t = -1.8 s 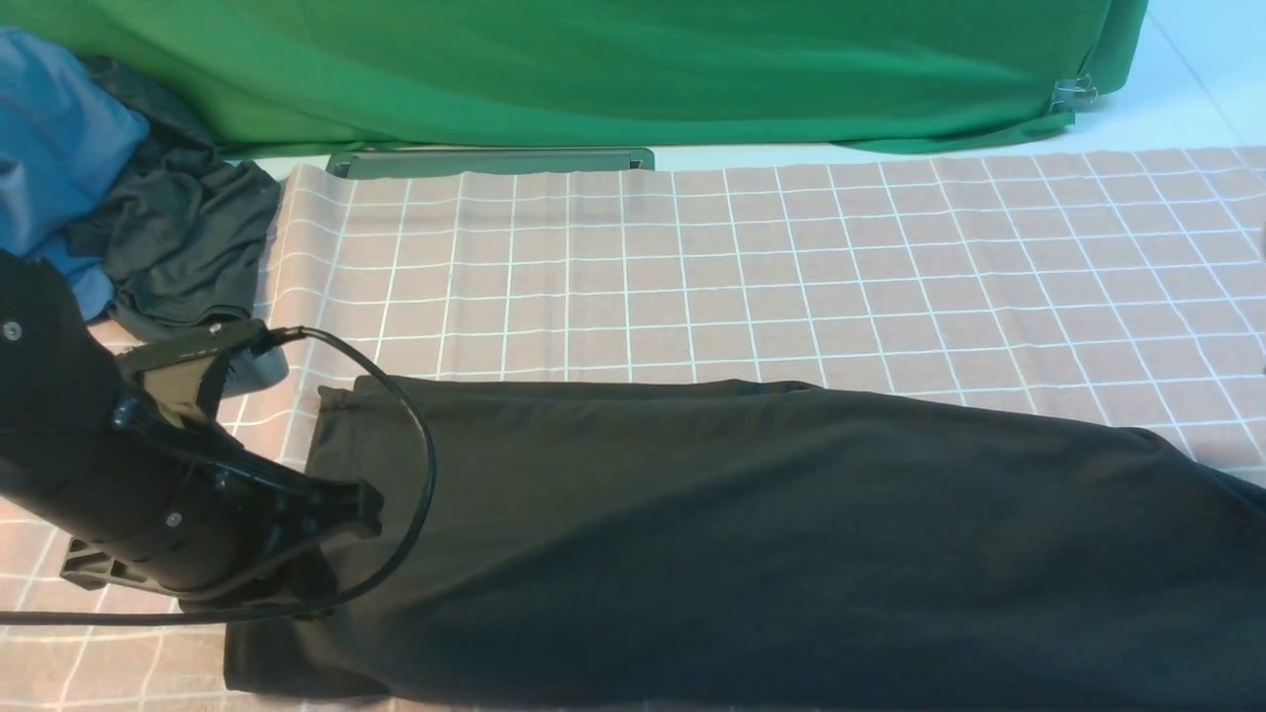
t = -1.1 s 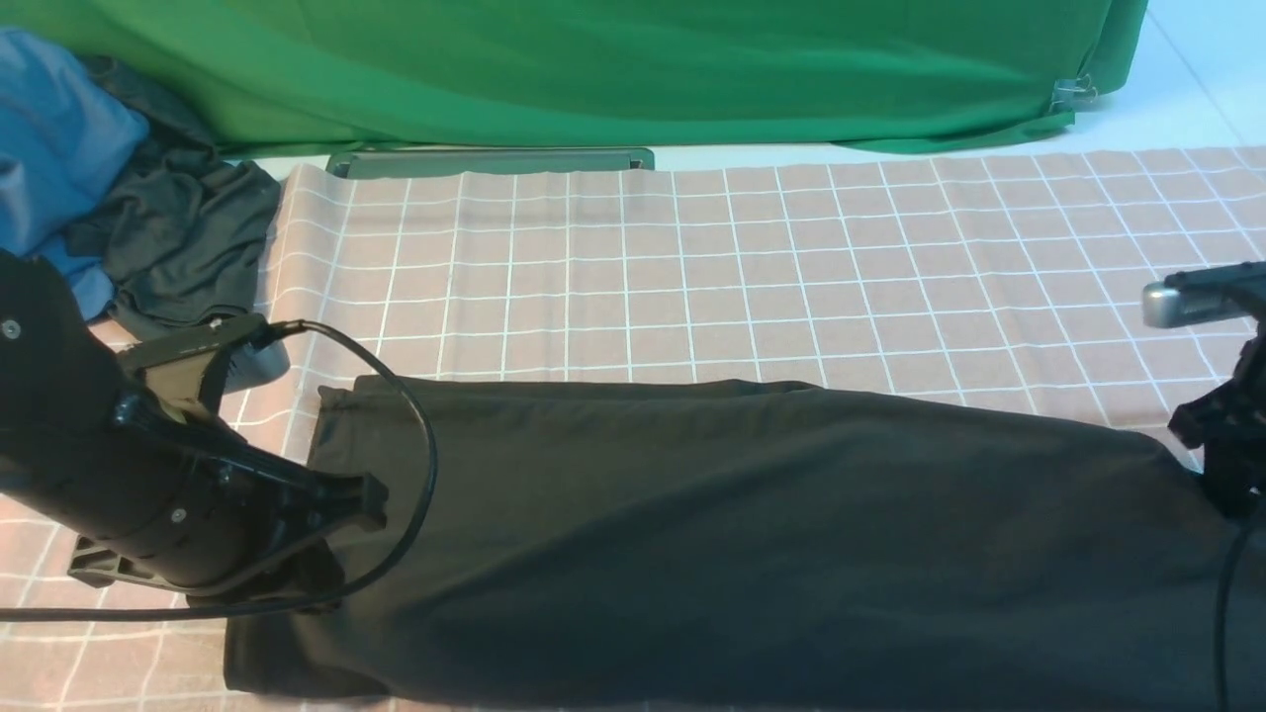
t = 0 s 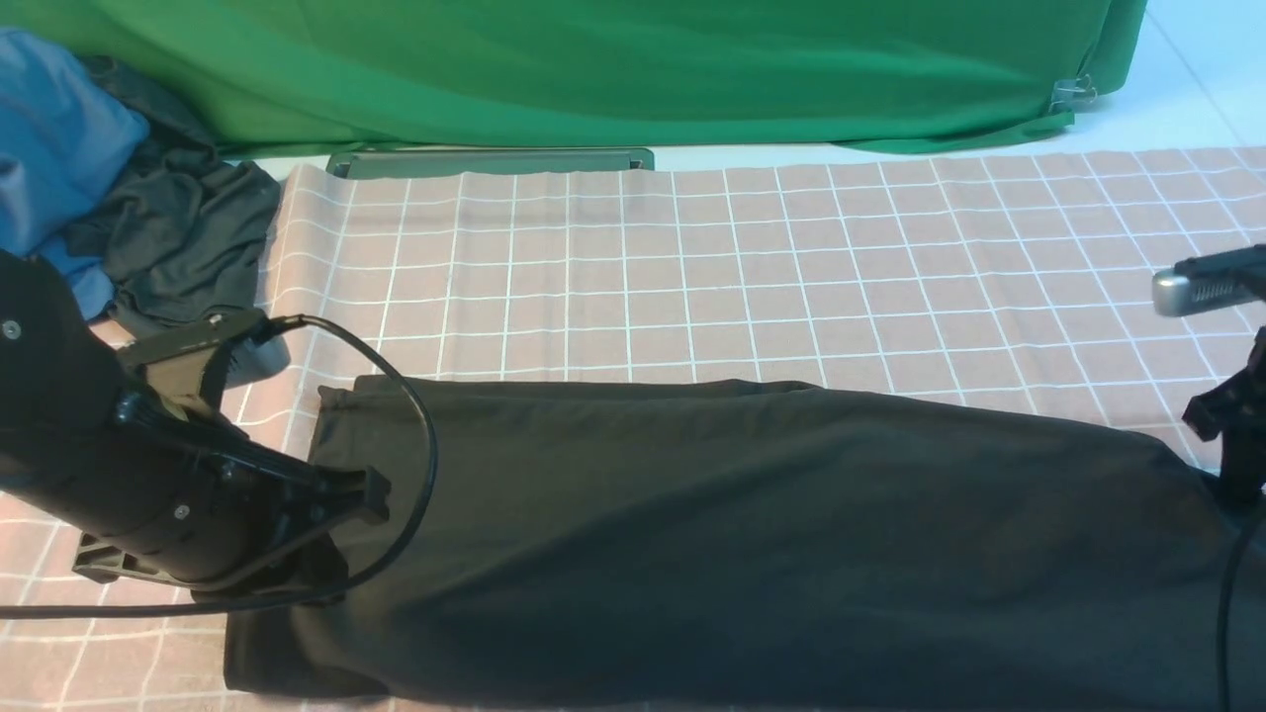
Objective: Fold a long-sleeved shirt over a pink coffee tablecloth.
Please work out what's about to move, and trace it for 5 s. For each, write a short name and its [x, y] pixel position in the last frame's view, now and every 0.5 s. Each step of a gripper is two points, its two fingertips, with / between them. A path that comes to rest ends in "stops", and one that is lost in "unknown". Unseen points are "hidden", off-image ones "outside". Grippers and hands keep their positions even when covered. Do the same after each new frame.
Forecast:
robot's left gripper: [332, 582]/[334, 582] [332, 579]/[335, 579] [332, 579]/[335, 579] [332, 579]/[335, 579] [331, 583]/[334, 582] [410, 556]/[412, 556] [346, 659]/[348, 658] [391, 566]/[393, 566] [323, 575]/[325, 574] [287, 485]/[289, 484] [245, 548]/[247, 548]
robot's right gripper: [1237, 491]/outside [1244, 500]/[1250, 498] [1256, 449]/[1261, 447] [1187, 519]/[1192, 518] [1183, 490]/[1188, 490] [1099, 394]/[1104, 393] [1039, 449]/[1044, 447] [984, 415]/[989, 414] [1109, 447]/[1118, 447] outside outside

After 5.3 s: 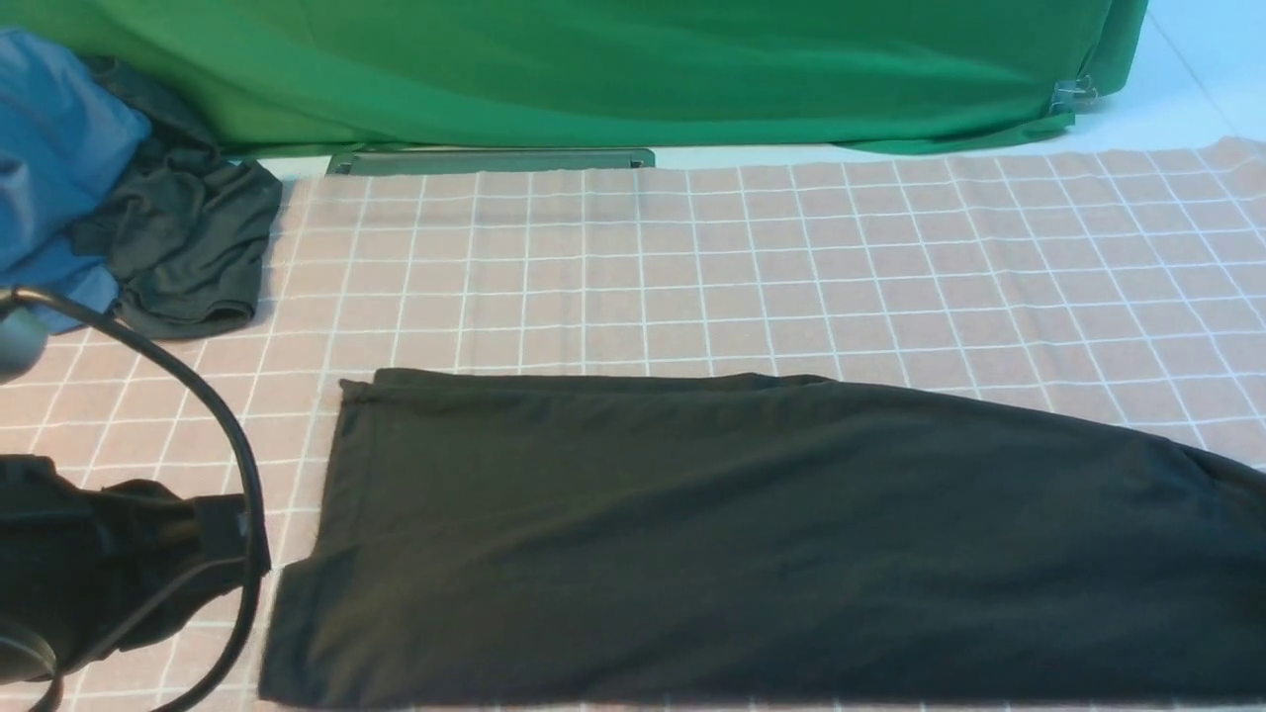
dark long-sleeved shirt: [797, 544] [880, 530] [815, 524] [716, 539] [693, 541] [689, 540] [686, 540] [686, 540] [686, 540] [683, 540] [668, 540]
robot's left gripper: [246, 553]/[248, 552] [246, 551]/[248, 550] [250, 550]/[253, 550] [253, 543]/[256, 542] [254, 549]/[256, 548] [259, 556]/[261, 556] [421, 466]/[423, 465] [427, 499]/[462, 493] [446, 521]/[476, 516] [437, 476]/[444, 475] [403, 439]/[410, 438]
robot's right gripper: outside outside [1075, 290]/[1099, 289] [598, 415]/[620, 412] [468, 508]/[492, 502] [492, 473]/[547, 443] [873, 376]/[878, 372] [853, 453]/[858, 450] [828, 425]/[833, 421] [822, 417]/[827, 414] [806, 453]/[810, 450]

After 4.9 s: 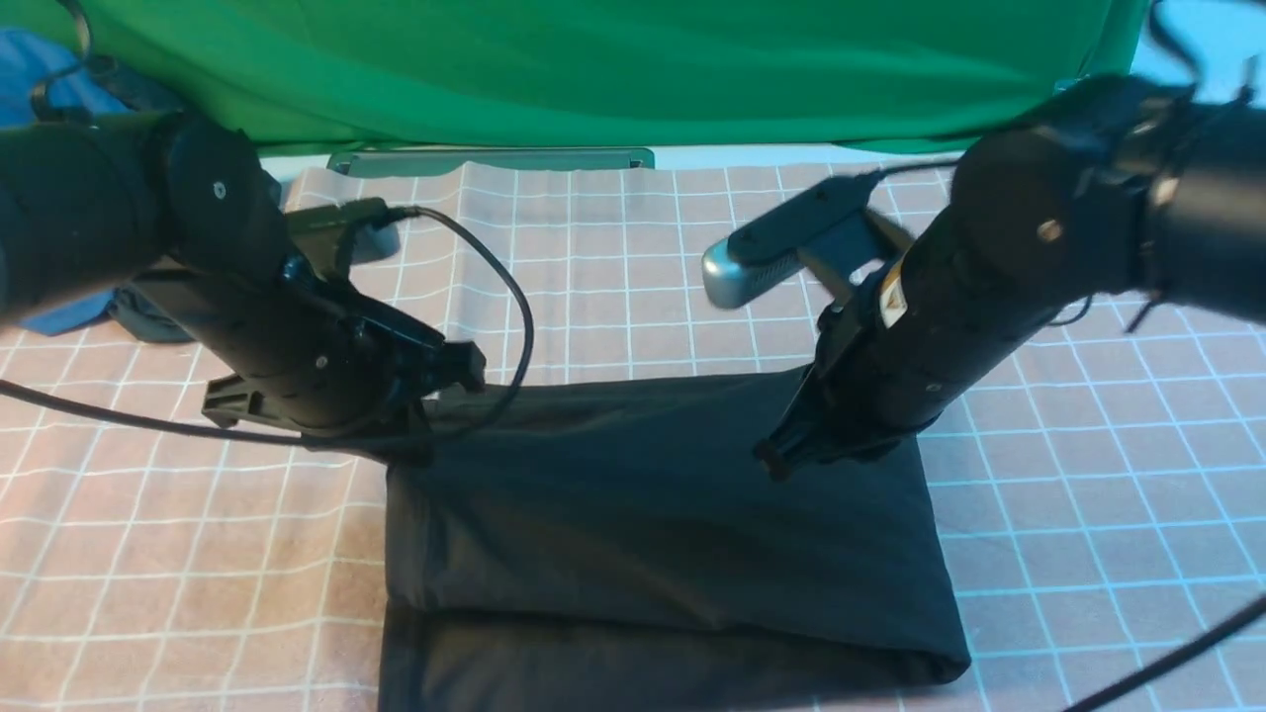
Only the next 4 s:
robot's left gripper: [410, 452]/[417, 451] [381, 458]/[411, 454] [442, 452]/[472, 450] [556, 429]/[573, 431] [550, 454]/[606, 467] [573, 470]/[575, 470] [549, 394]/[551, 395] [540, 410]/[556, 415] [529, 392]/[534, 392]
robot's right gripper: [814, 440]/[819, 437] [802, 464]/[807, 461] [856, 460]/[861, 456] [926, 437]/[931, 434] [917, 424]/[921, 421] [906, 410]/[911, 407] [903, 406]/[908, 403] [896, 405]/[901, 402] [927, 437]/[932, 434]

